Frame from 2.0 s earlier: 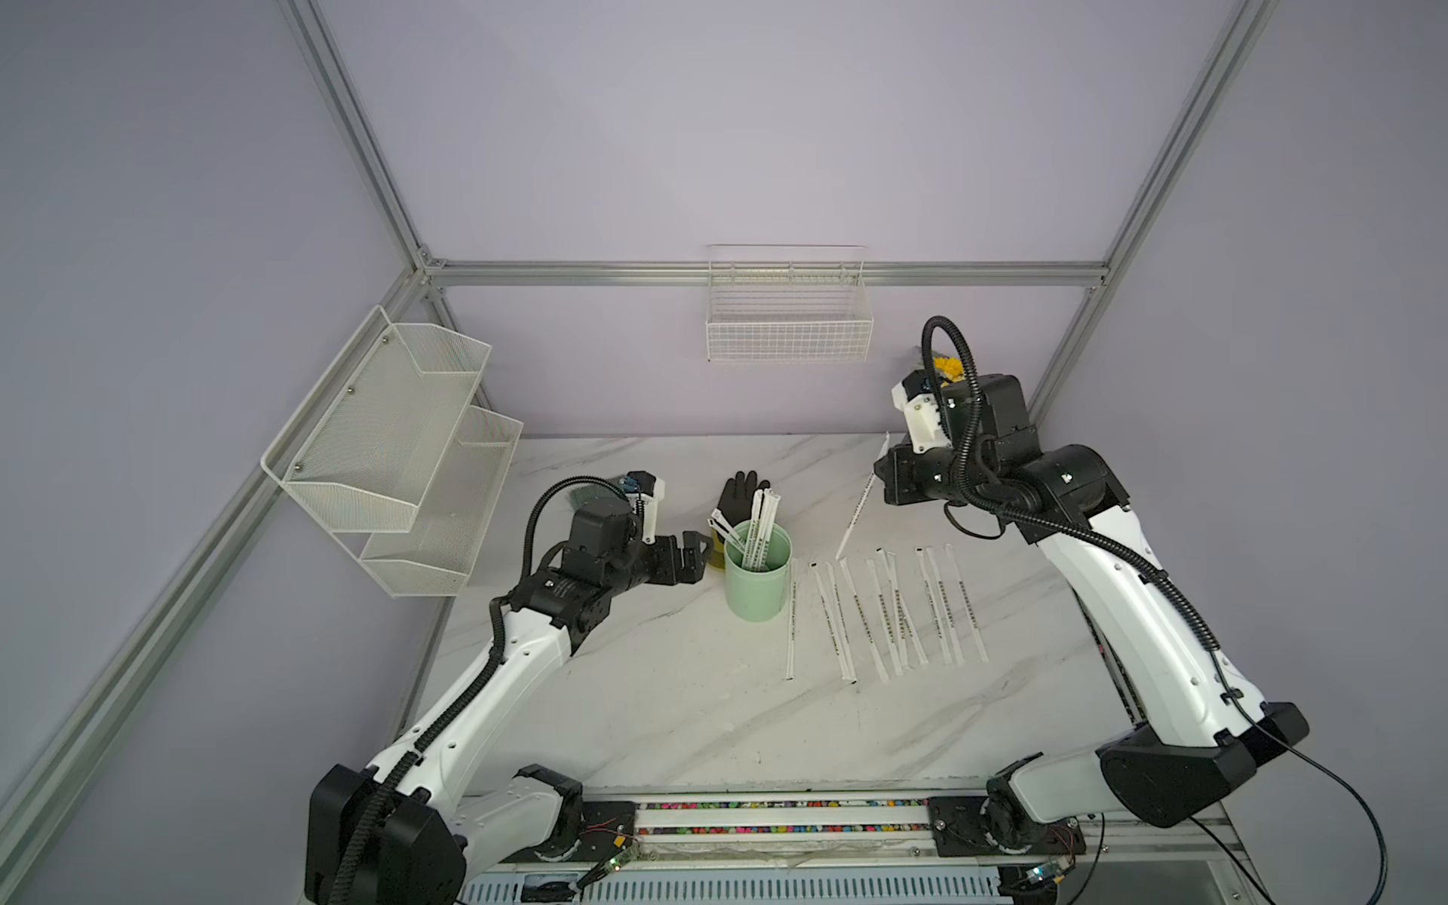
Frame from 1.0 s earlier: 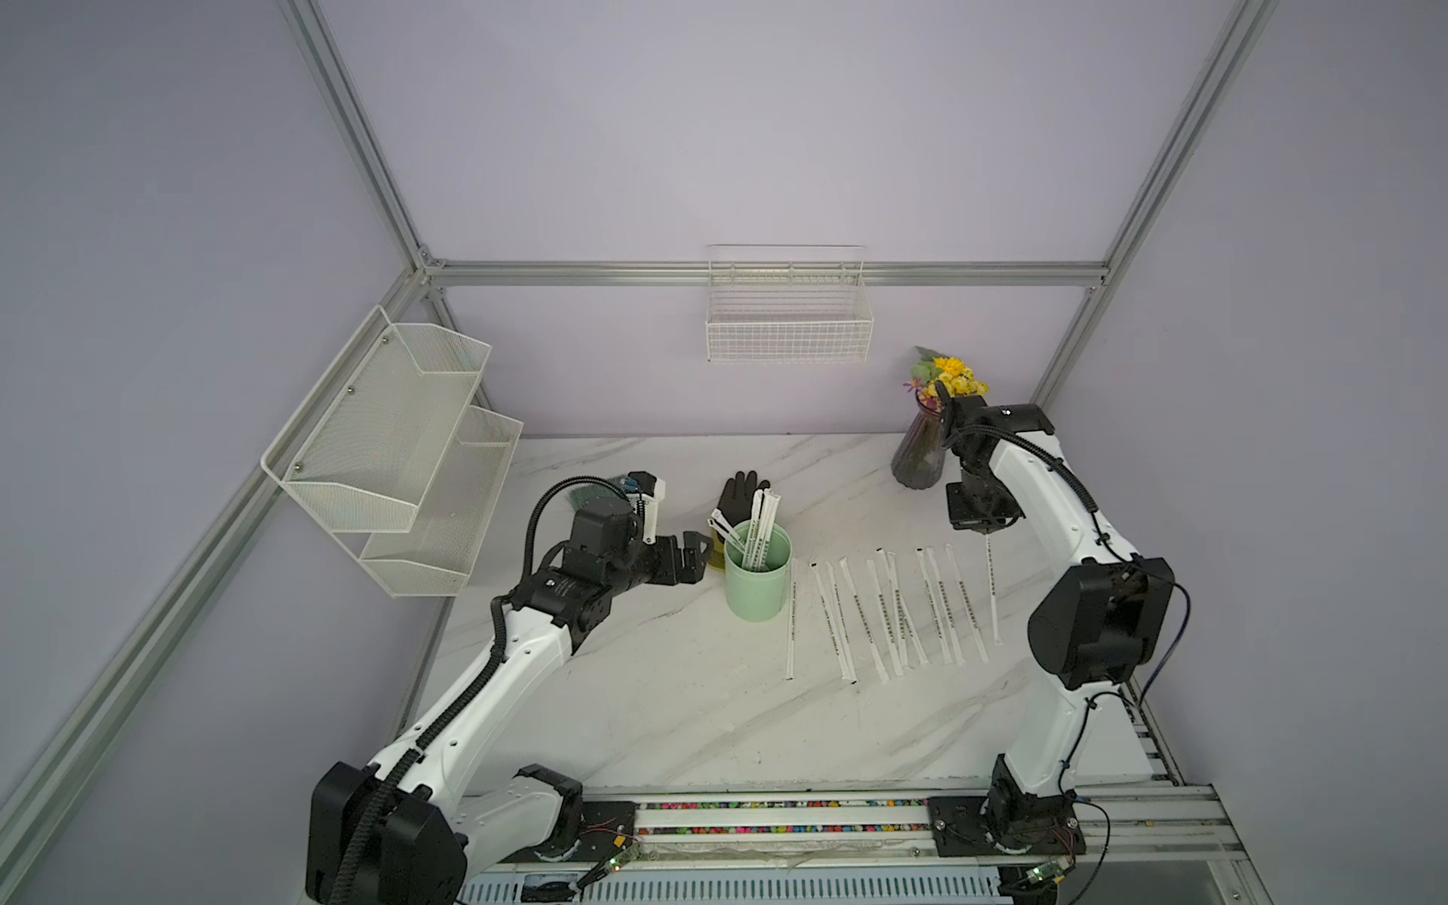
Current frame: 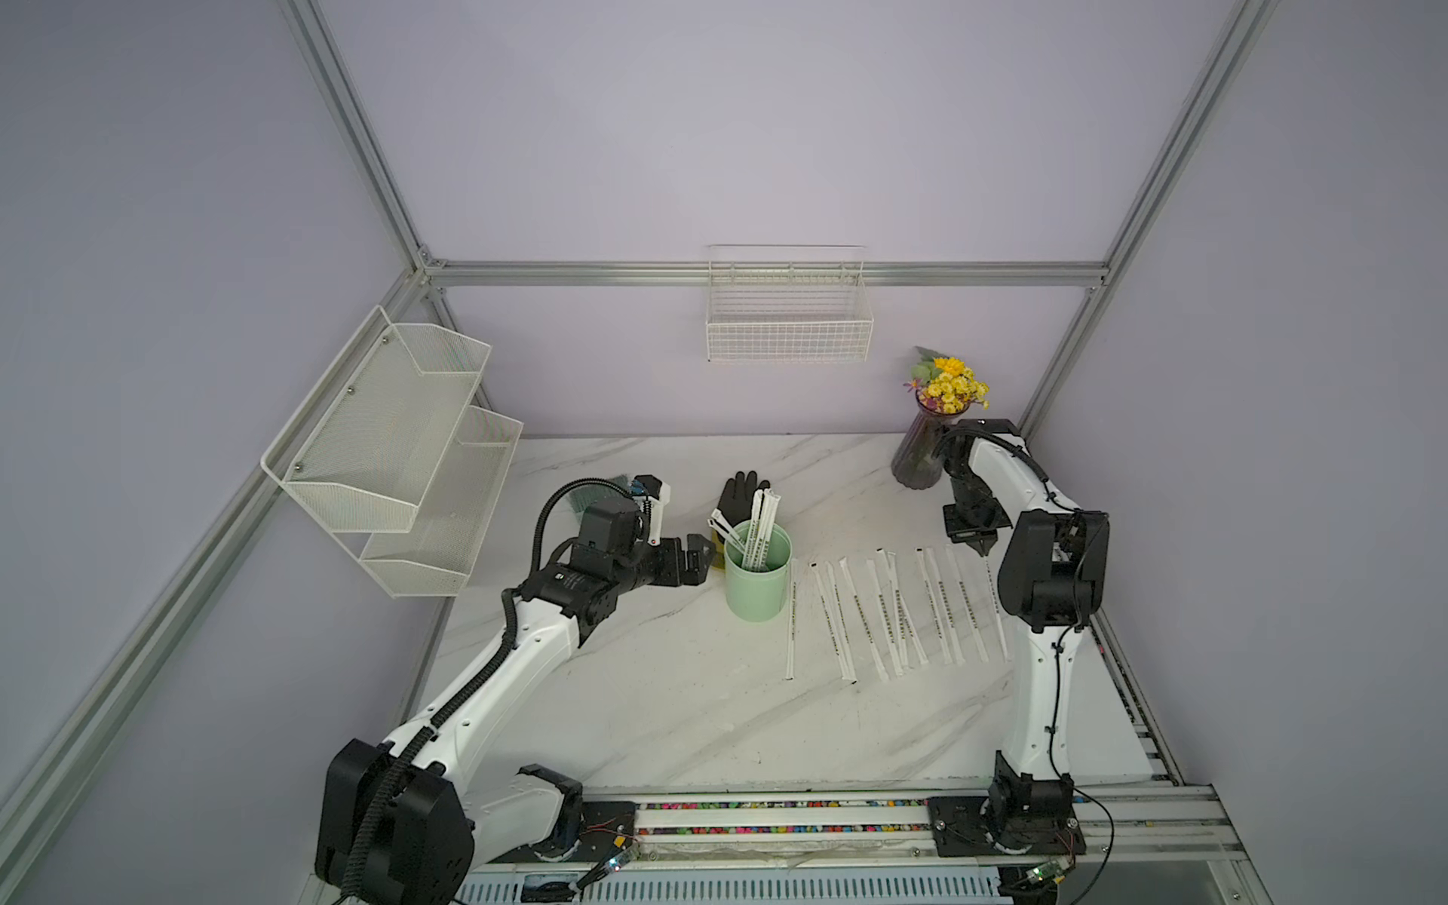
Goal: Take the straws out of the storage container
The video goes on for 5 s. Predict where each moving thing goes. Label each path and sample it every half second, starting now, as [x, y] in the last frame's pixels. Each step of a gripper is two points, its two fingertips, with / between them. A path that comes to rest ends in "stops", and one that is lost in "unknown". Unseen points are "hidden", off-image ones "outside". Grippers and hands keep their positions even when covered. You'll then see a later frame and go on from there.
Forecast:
right gripper: [982, 557]/[987, 557] [975, 560]/[983, 560] [959, 548]/[970, 548] [935, 525]/[951, 525] [875, 519]/[891, 523] [761, 539]/[771, 551] [732, 539]/[745, 555] [729, 537]/[743, 553] [728, 536]/[742, 552] [728, 542]/[741, 557] [726, 550]/[740, 563]

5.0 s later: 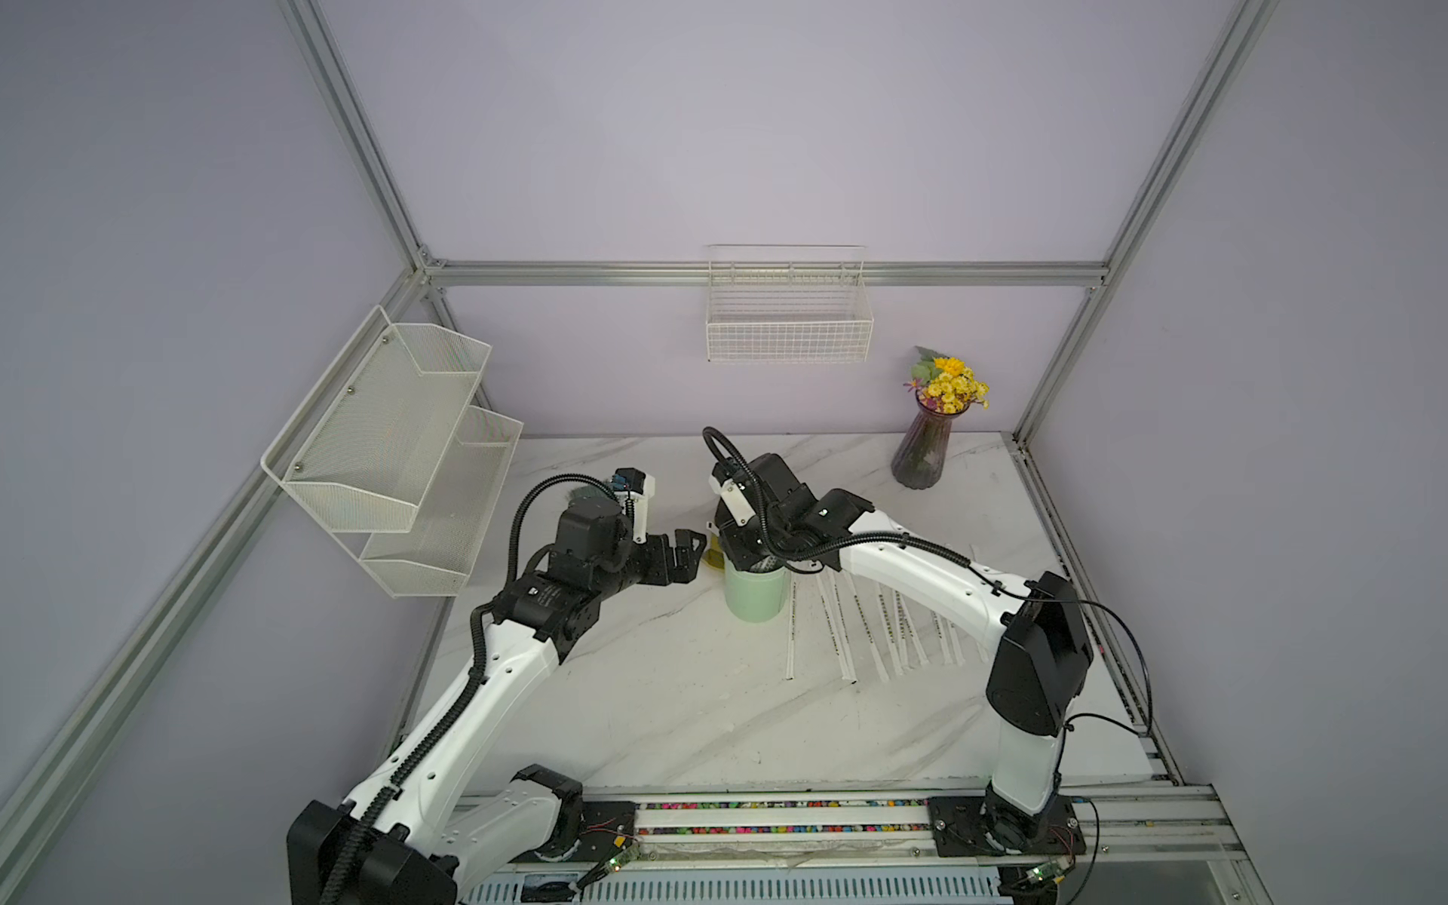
white paper-wrapped straw: hidden hidden hidden [747, 550] [747, 550] [747, 550] [747, 550] [749, 543] [749, 536] [749, 513] [749, 488]
right gripper: [726, 550]/[740, 563] [726, 551]/[738, 563] [726, 550]/[738, 562] [726, 543]/[738, 554] [726, 541]/[738, 552] [735, 541]/[742, 545] [740, 541]/[744, 541] [742, 531]/[747, 531] [742, 523]/[747, 523] [742, 492]/[747, 492] [744, 462]/[748, 462]

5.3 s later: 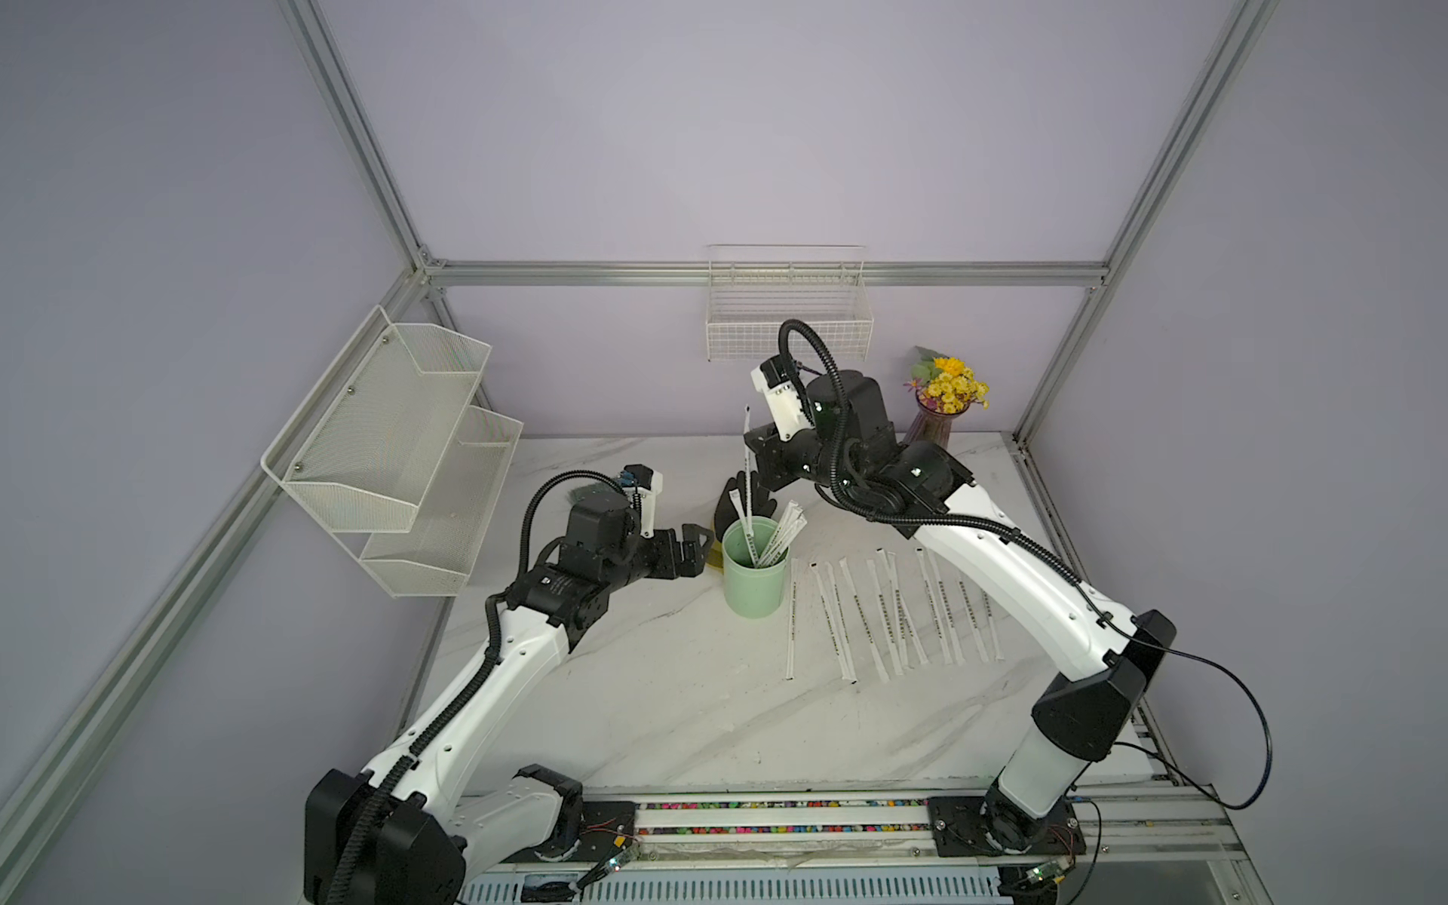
white paper-wrapped straw: [749, 473] [839, 493] [923, 516] [958, 555] [993, 593] [1008, 609] [1009, 607] [1003, 604] [995, 600] stops
right gripper: [744, 443]/[749, 443] [839, 471]/[843, 471] [923, 498]/[928, 498] [954, 522]/[959, 522] [985, 547]/[990, 547] [996, 558]/[1001, 558] [995, 562]/[1000, 562] [991, 562]/[997, 562] [983, 560]/[997, 560] [977, 559]/[995, 560] [980, 542]/[997, 548]

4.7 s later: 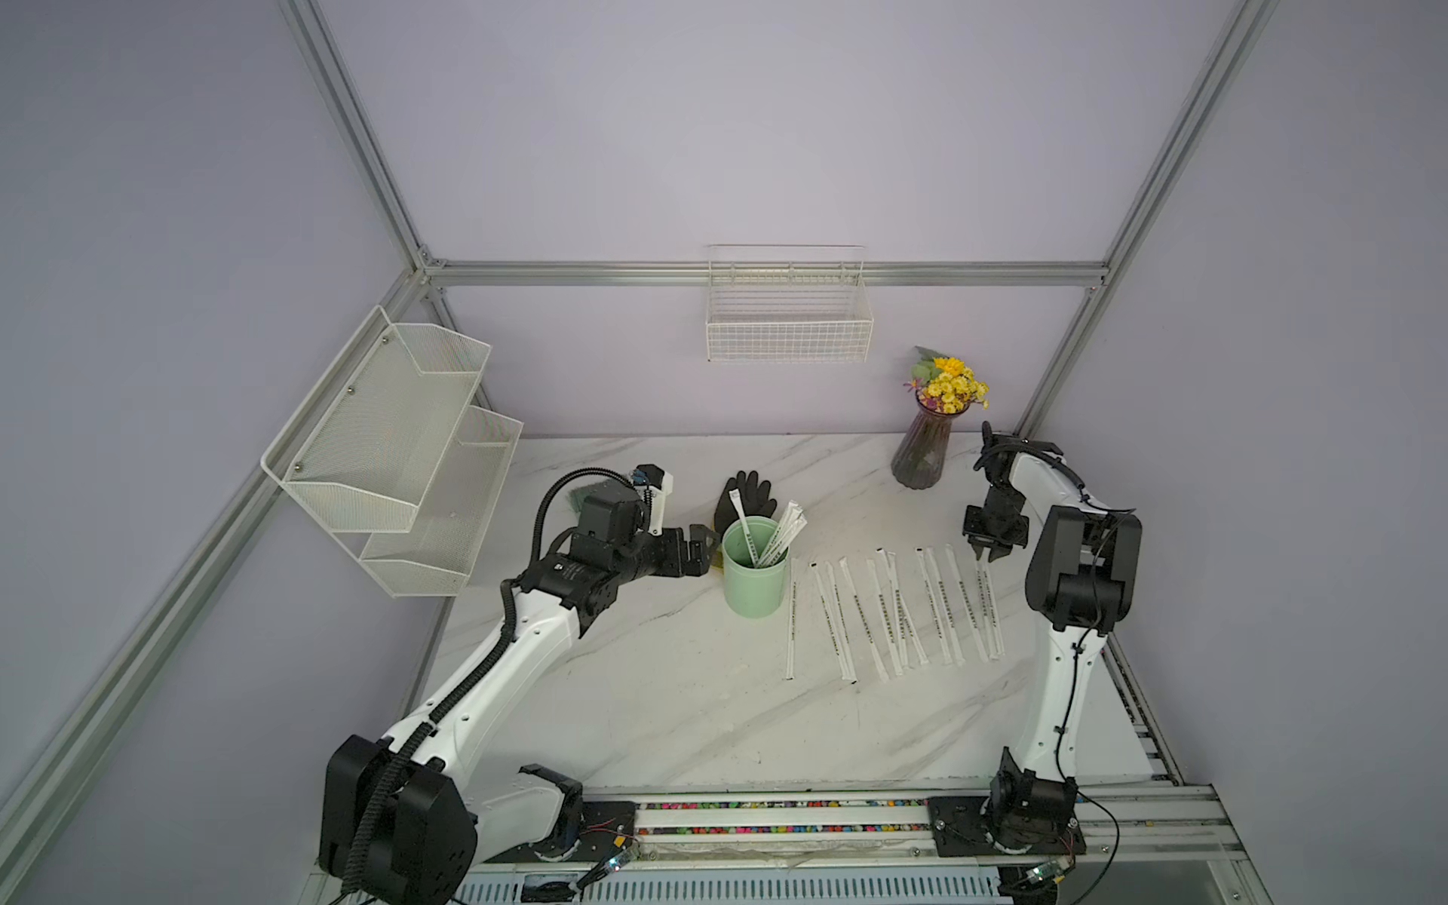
left gripper: [717, 557]/[717, 532] [708, 549]/[712, 528] [734, 551]/[741, 532] [769, 554]/[780, 537] [788, 552]/[801, 537] [777, 530]/[792, 520] [760, 522]/[781, 517] [749, 518]/[769, 509] [753, 548]/[774, 536] stops
right gripper: [975, 559]/[993, 561] [983, 531]/[999, 538] [979, 529]/[995, 538] [972, 533]/[988, 542] [966, 535]/[982, 544] [949, 530]/[964, 539] [901, 524]/[912, 534] [860, 520]/[869, 534] [833, 518]/[842, 536] stops

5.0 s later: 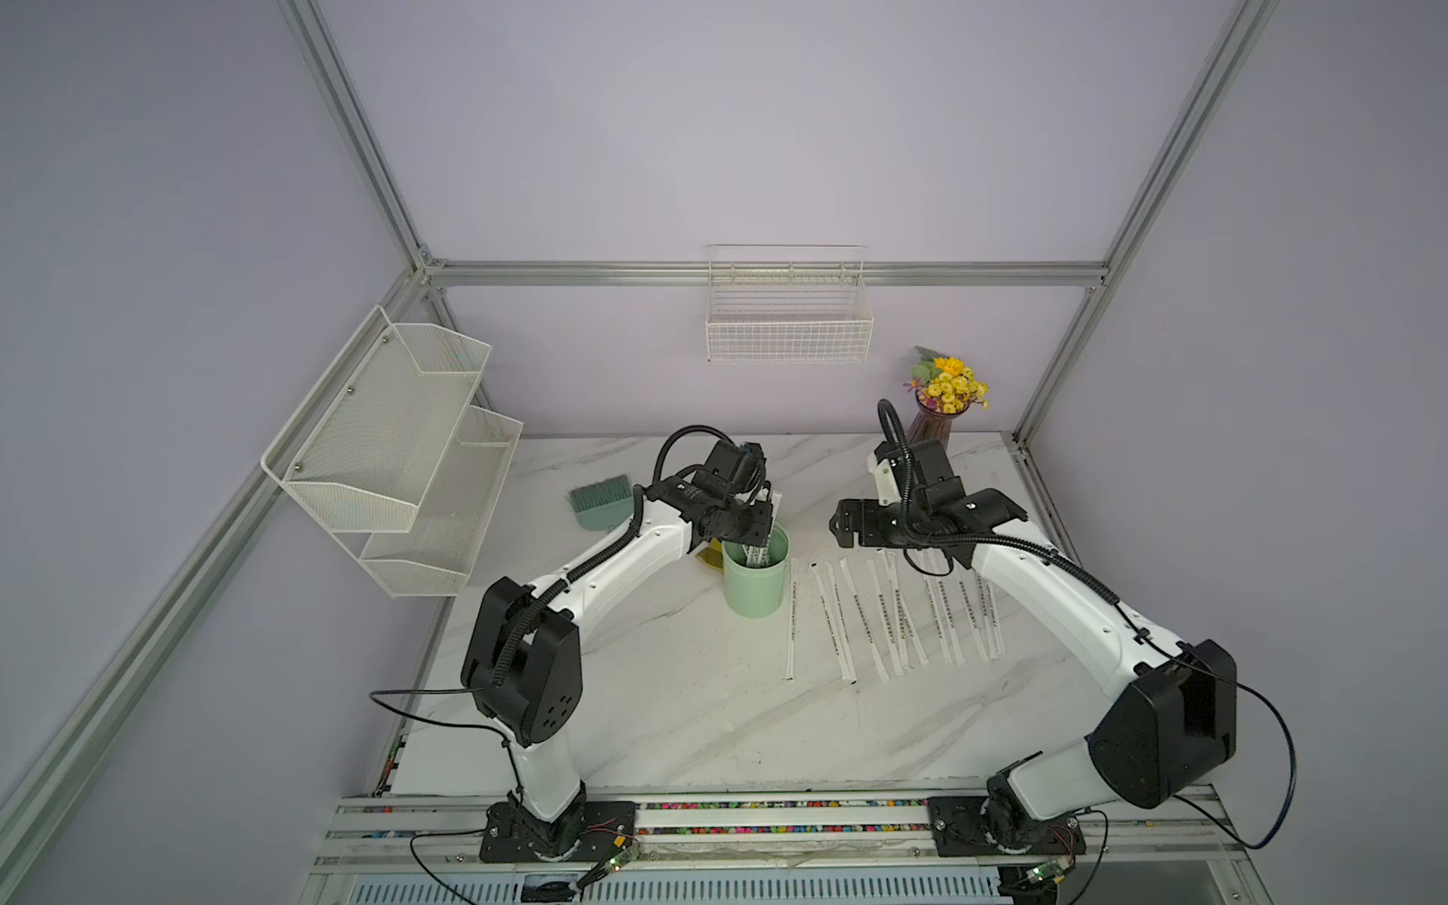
white paper-wrapped straw: [763, 543] [763, 543] [763, 543] [763, 543] [763, 543] [761, 541] [757, 534] [754, 511] [685, 450] [658, 593] [665, 620]
left gripper: [753, 541]/[774, 534] [755, 541]/[774, 534] [757, 543]/[776, 536] [762, 541]/[774, 536] [765, 537]/[770, 536] [761, 532]/[765, 532] [757, 524]/[762, 524] [752, 496]/[757, 496] [681, 441]/[685, 441] [658, 554]/[663, 554] [665, 579]/[670, 579]

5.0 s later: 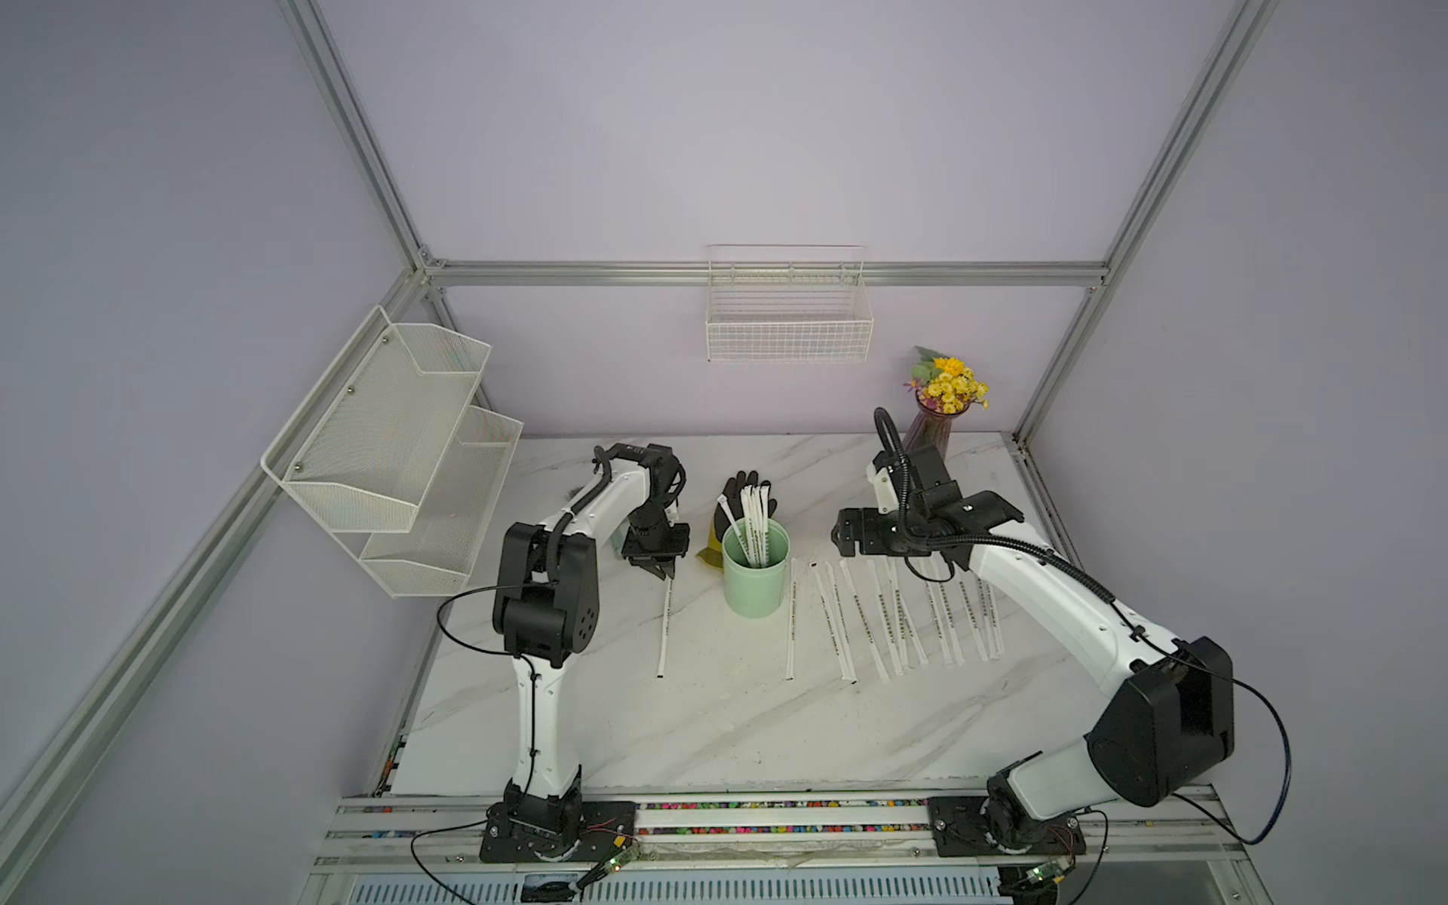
white paper-wrapped straw: [742, 543] [742, 543] [742, 543] [742, 543] [742, 543] [742, 543] [748, 540] [754, 537] [752, 530] [746, 520] [744, 514]
left gripper: [665, 579]/[670, 579] [661, 575]/[679, 575] [695, 527]/[699, 507] [726, 534]/[728, 511] [733, 527]/[733, 507] [740, 518]/[740, 500] [739, 509]/[740, 497] [738, 501]/[740, 494] [733, 489]/[735, 485] [726, 476]/[728, 471] [720, 459]/[722, 455]

